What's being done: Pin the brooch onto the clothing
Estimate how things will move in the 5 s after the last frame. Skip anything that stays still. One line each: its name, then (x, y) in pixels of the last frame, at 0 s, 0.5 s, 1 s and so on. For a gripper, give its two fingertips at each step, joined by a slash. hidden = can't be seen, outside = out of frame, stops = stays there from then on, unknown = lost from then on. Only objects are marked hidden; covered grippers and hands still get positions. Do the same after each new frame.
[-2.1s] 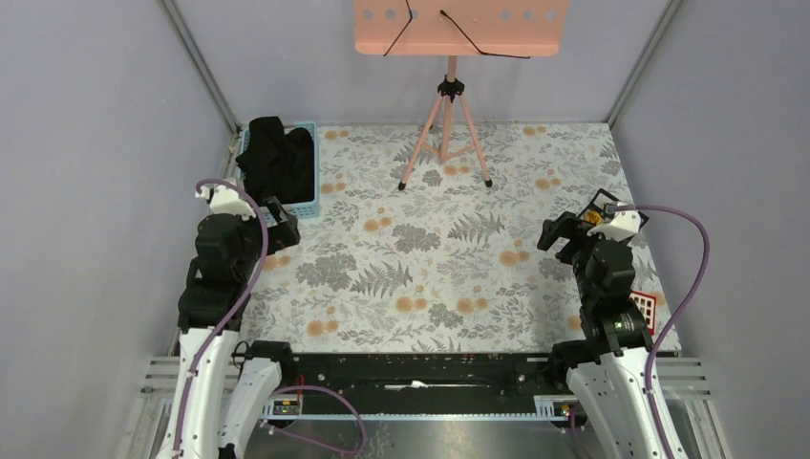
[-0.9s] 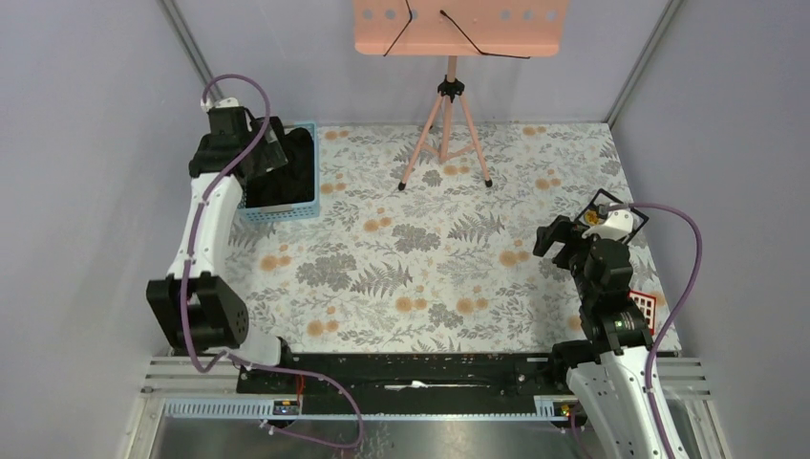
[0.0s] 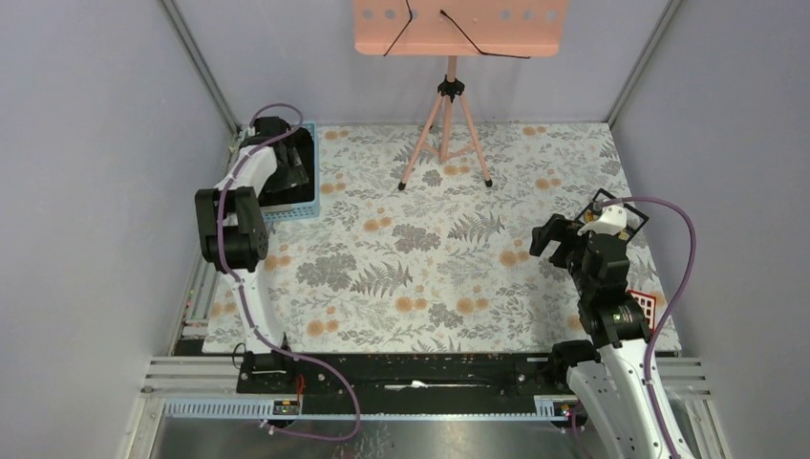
black shirt: (280, 165) (280, 165) (275, 144) (274, 119) (281, 102) (349, 169) (385, 245) (402, 265) (423, 270) (433, 273) (433, 273)
robot's left gripper: (265, 200)/(296, 190) (277, 193)/(281, 192) (259, 149)/(260, 149) (264, 89)/(265, 88) (279, 64)/(280, 65) (372, 110)/(373, 110) (381, 210)/(382, 210) (464, 271)/(471, 276) (402, 247)/(435, 269) (365, 270)/(401, 276) (373, 260)/(405, 255)
robot's right gripper: (535, 229)/(571, 237) (535, 229)/(570, 237) (532, 229)/(567, 236) (523, 231)/(557, 236) (522, 232)/(556, 236) (519, 234)/(553, 237) (519, 236)/(553, 241) (519, 234)/(553, 240) (519, 236)/(553, 242) (465, 251)/(496, 244) (450, 261)/(480, 253)

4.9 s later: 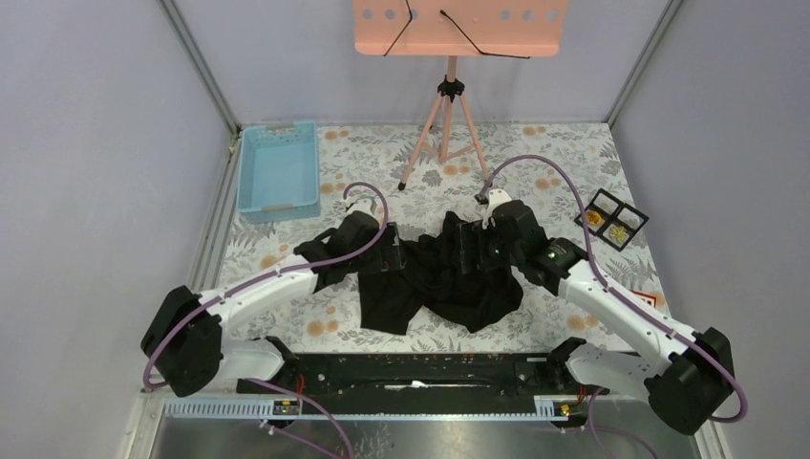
black shirt: (433, 273) (433, 273) (433, 273) (434, 271) (446, 259) (482, 232) (467, 253) (466, 263) (466, 262) (466, 256) (466, 247)
robot's left gripper: (371, 262)/(404, 259) (377, 253)/(405, 247) (383, 248)/(404, 244) (396, 249)/(397, 249) (369, 147)/(369, 147) (273, 125)/(273, 125) (294, 134)/(295, 134) (358, 196)/(397, 201) (450, 275)/(480, 297) (477, 286)/(509, 306) (469, 267)/(470, 267)
robot's right gripper: (453, 259)/(482, 251) (451, 255)/(481, 248) (461, 257)/(470, 254) (469, 255)/(469, 255) (509, 185)/(509, 185) (606, 170)/(606, 170) (566, 169)/(566, 169) (523, 178)/(523, 178) (535, 164)/(535, 164) (552, 159)/(552, 159) (569, 161)/(569, 161)

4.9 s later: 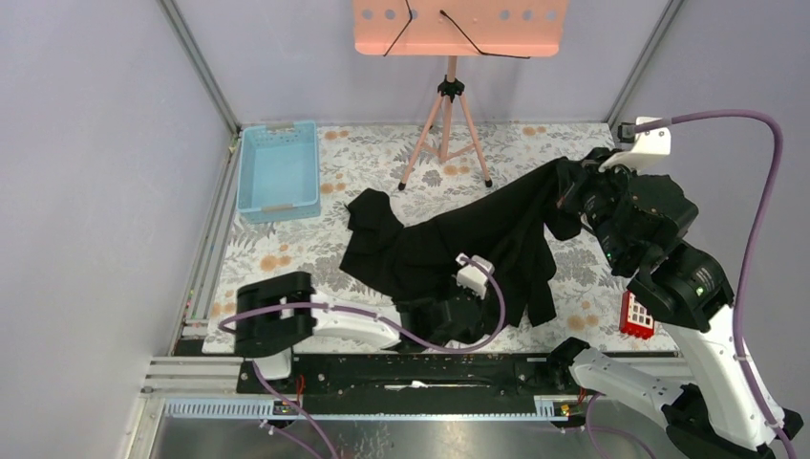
black shirt: (466, 252) (466, 234) (466, 216) (463, 222) (459, 236) (456, 249) (457, 266) (457, 278) stops
robot's left gripper: (486, 290)/(486, 291) (349, 153)/(350, 153) (326, 129)/(327, 129) (317, 139)/(318, 139) (280, 136)/(281, 136) (291, 125)/(292, 125) (369, 158)/(370, 158) (408, 171)/(411, 173) (376, 189)/(413, 200) (339, 274)/(372, 267) (342, 277)/(366, 265)
robot's right gripper: (561, 160)/(561, 160) (596, 159)/(596, 159) (610, 150)/(610, 150) (576, 162)/(576, 162) (601, 185)/(601, 185) (590, 177)/(590, 177) (535, 194)/(535, 194) (532, 199)/(532, 199) (491, 206)/(529, 204) (402, 231)/(432, 218) (374, 234)/(400, 222)

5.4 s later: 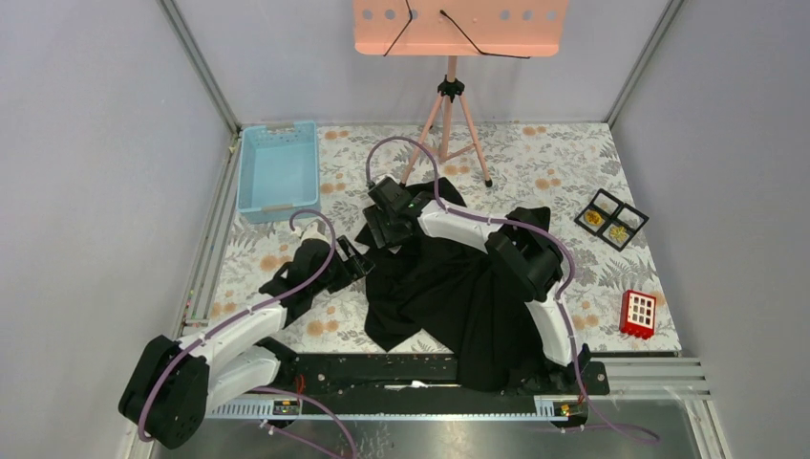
black shirt: (457, 282) (458, 282) (460, 282) (461, 282) (459, 282) (456, 283) (454, 284) (454, 284) (454, 284) (453, 272) (441, 232)
robot's left gripper: (352, 274)/(371, 263) (351, 275)/(369, 264) (359, 272)/(374, 265) (373, 270)/(374, 269) (353, 256)/(353, 256) (348, 273)/(349, 273) (347, 280)/(348, 280) (347, 280)/(348, 280) (347, 279)/(348, 279) (344, 266)/(344, 266) (322, 168)/(322, 168)
robot's right gripper: (381, 241)/(402, 231) (394, 229)/(394, 229) (456, 191)/(456, 191) (517, 196)/(517, 196) (551, 224)/(551, 224) (501, 222)/(541, 221) (414, 210)/(446, 208) (408, 194)/(440, 194) (427, 193)/(437, 194) (452, 196)/(452, 196) (517, 141)/(517, 141)

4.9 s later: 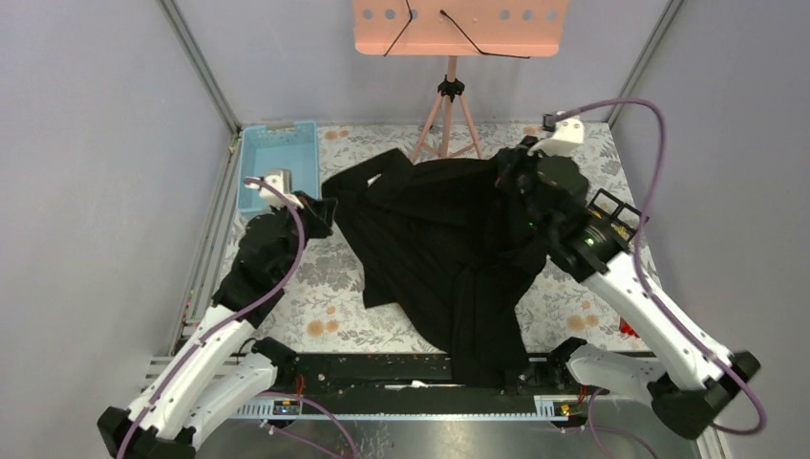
black shirt: (451, 246) (418, 198) (418, 220) (443, 246) (443, 271) stops
robot's left gripper: (332, 199)/(333, 199) (295, 125)/(296, 126) (260, 138)/(261, 139) (345, 129)/(346, 129) (364, 167)/(388, 172) (343, 170)/(378, 171) (389, 256)/(419, 258) (393, 286)/(424, 288) (390, 289)/(407, 290) (400, 288)/(413, 290) (399, 295)/(399, 295)
robot's right gripper: (503, 150)/(503, 150) (553, 126)/(553, 126) (582, 156)/(582, 156) (552, 136)/(552, 136) (510, 165)/(544, 167) (498, 175)/(534, 178) (501, 235)/(535, 243) (501, 254)/(529, 262) (488, 288)/(512, 290) (487, 297)/(506, 297) (498, 296)/(498, 296)

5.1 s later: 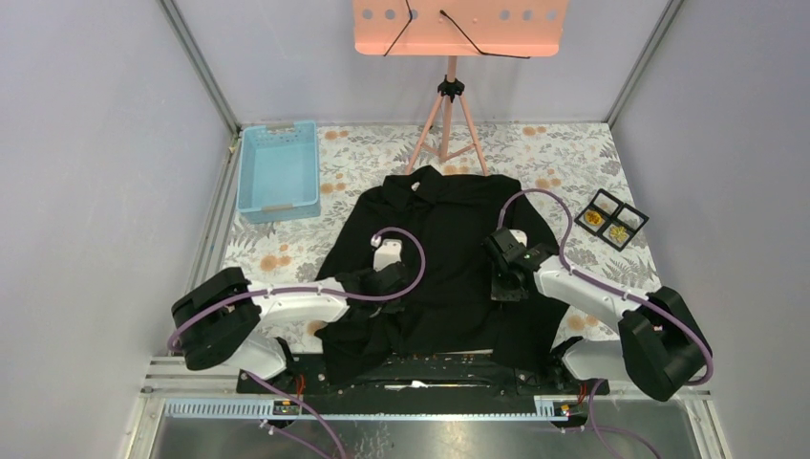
robot's left gripper: (396, 297)/(396, 297) (390, 303)/(390, 303) (379, 286)/(396, 288) (408, 266)/(421, 267) (405, 270)/(415, 270) (403, 271)/(414, 271) (385, 216)/(420, 219) (328, 221)/(364, 222) (322, 227)/(358, 229) stops
robot's right gripper: (499, 298)/(499, 298) (500, 312)/(506, 314) (490, 277)/(515, 279) (490, 275)/(511, 274) (501, 281)/(523, 283) (525, 276)/(550, 280) (544, 239)/(578, 251) (564, 210)/(591, 224) (582, 207)/(606, 220) (586, 209)/(607, 219) (584, 215)/(604, 224)

